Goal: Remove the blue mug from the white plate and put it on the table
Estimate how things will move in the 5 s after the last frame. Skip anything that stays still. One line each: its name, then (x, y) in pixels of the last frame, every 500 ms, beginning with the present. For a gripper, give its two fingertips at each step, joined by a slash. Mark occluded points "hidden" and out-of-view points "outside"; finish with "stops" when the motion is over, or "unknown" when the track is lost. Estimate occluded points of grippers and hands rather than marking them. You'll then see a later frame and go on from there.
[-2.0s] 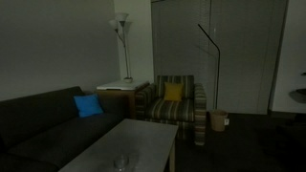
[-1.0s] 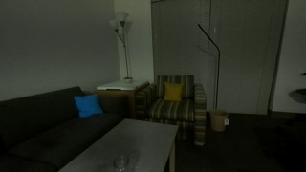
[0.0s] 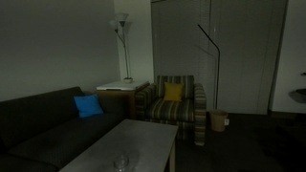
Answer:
gripper: outside outside outside outside outside (8, 112)/outside (41, 131)/outside (47, 133)/outside (45, 136)/outside (66, 157)/(26, 153) (76, 165)/(41, 160)

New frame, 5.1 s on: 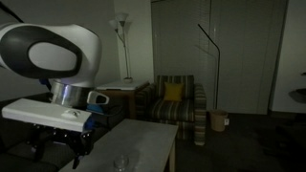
gripper: (76, 165)/(42, 160) (76, 165)/(42, 160) (83, 165)/(54, 160) (91, 169)/(65, 165) (78, 170)/(51, 167) outside outside outside outside outside outside

